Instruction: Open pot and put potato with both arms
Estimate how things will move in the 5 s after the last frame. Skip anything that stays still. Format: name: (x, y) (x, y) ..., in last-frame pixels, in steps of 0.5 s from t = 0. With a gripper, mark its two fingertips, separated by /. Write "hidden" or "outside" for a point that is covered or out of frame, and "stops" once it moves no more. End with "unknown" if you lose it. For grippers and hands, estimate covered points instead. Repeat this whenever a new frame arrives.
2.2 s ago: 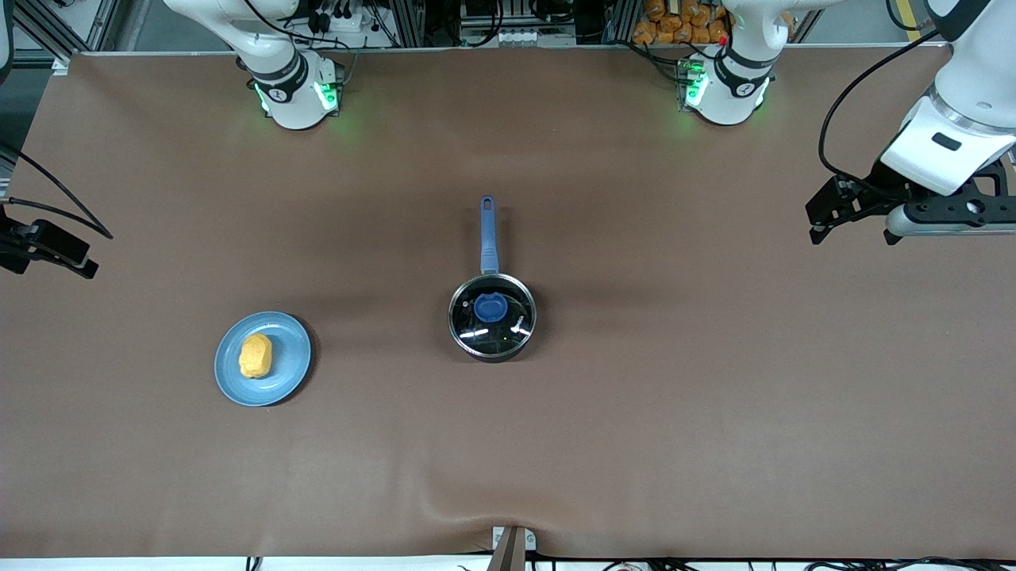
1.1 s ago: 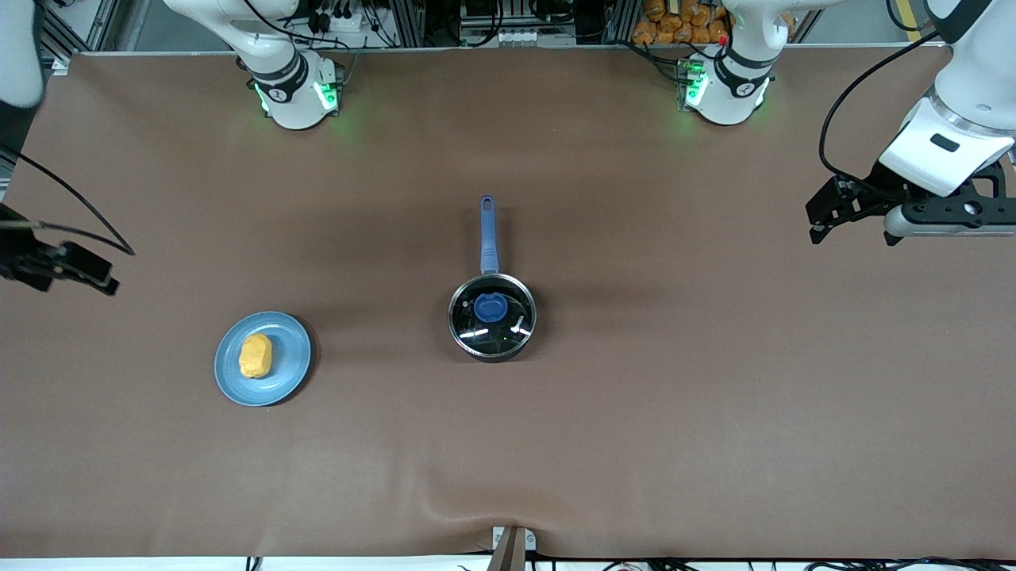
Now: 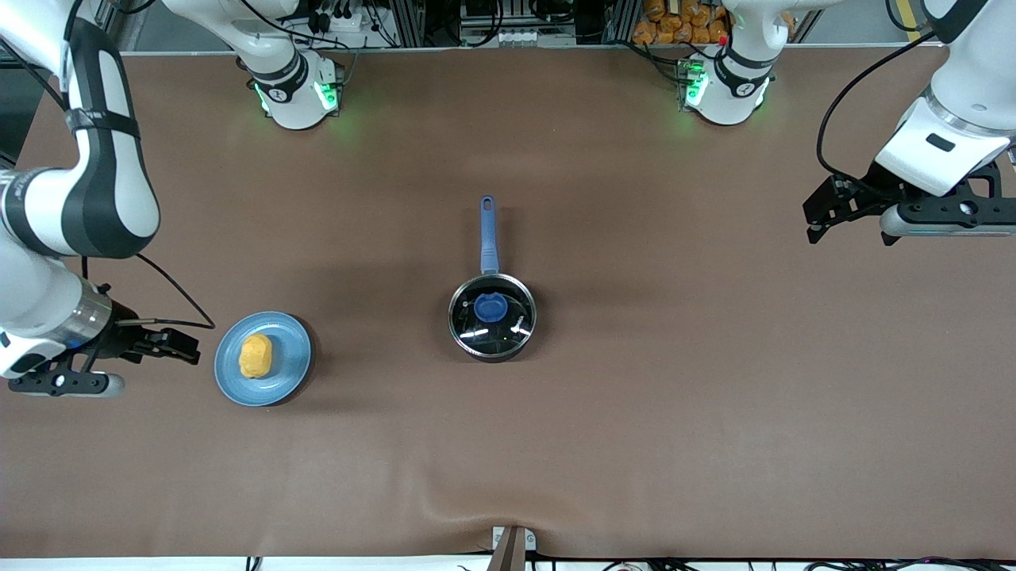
yellow potato: (256, 355) (256, 355) (256, 355) (256, 355) (256, 355) (251, 358) (244, 360) (238, 363) (248, 365) (258, 368) (303, 360)
robot's left gripper: (813, 240)/(881, 241) (728, 222)/(794, 228) (570, 205)/(626, 206) (494, 240)/(544, 232) (473, 273)/(519, 262) (464, 289)/(509, 280) (472, 304)/(516, 294) (466, 309)/(510, 300) (469, 313)/(512, 304) stops
robot's right gripper: (142, 357)/(195, 358) (178, 377)/(226, 379) (209, 387)/(252, 388) (220, 375)/(261, 377) (232, 364)/(272, 366) (247, 364)/(271, 365) (235, 374)/(260, 375) (228, 374)/(255, 374) (234, 377)/(262, 376) (248, 378)/(275, 377) (289, 372)/(316, 373)

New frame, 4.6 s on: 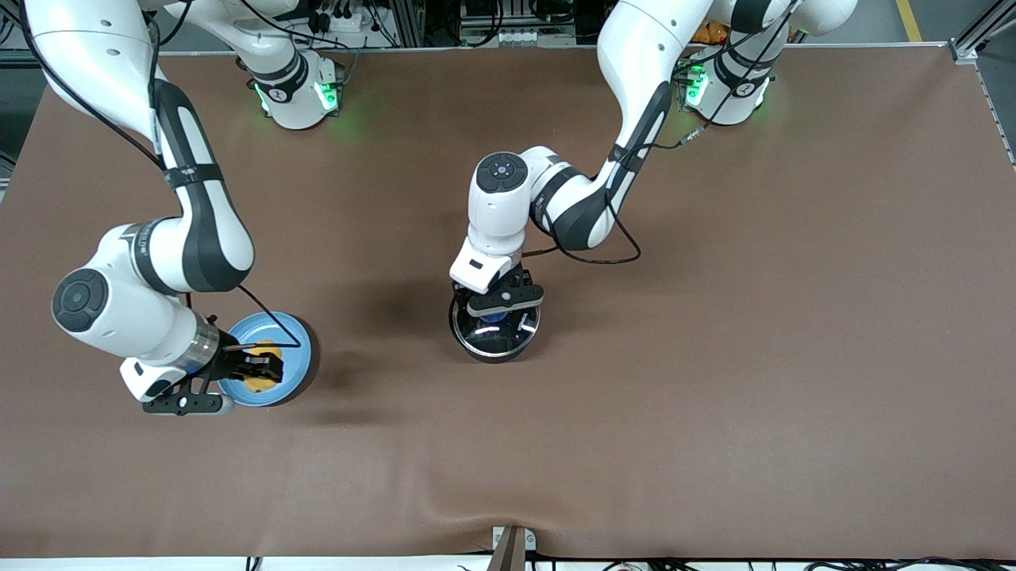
yellow potato: (264, 368) (313, 359) (365, 344) (429, 324) hidden hidden hidden hidden hidden hidden (495, 322)
glass lid with blue knob: (495, 316) (505, 314) (550, 311) (649, 303) (701, 293) (704, 295) (697, 299) stops
robot's left gripper: (473, 313)/(501, 308) (480, 312)/(509, 305) (526, 304)/(558, 300) (632, 300)/(664, 301) (693, 289)/(724, 291) (687, 289)/(715, 292) (688, 290)/(717, 293) (682, 292)/(726, 297) (699, 281)/(751, 289) (745, 250)/(808, 260) (795, 243)/(863, 251)
robot's right gripper: (251, 378)/(278, 377) (299, 370)/(326, 371) (350, 354)/(377, 355) (418, 337)/(445, 336) (467, 327)/(494, 325) (486, 323)/(511, 321) (483, 324)/(507, 323) (484, 327)/(508, 326) (473, 331)/(514, 330) (455, 334)/(502, 334) (400, 334)/(451, 338)

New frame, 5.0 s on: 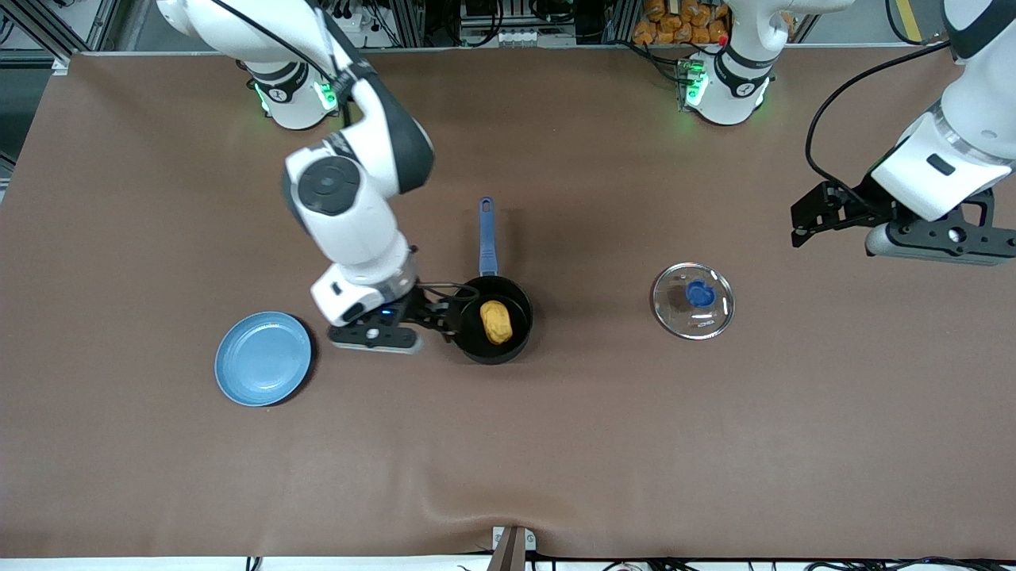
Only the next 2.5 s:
robot's right gripper: (396, 333)/(447, 337) (291, 324)/(346, 332) (218, 317)/(275, 324) (168, 303)/(225, 308) (122, 289)/(182, 291) (115, 286)/(175, 289)

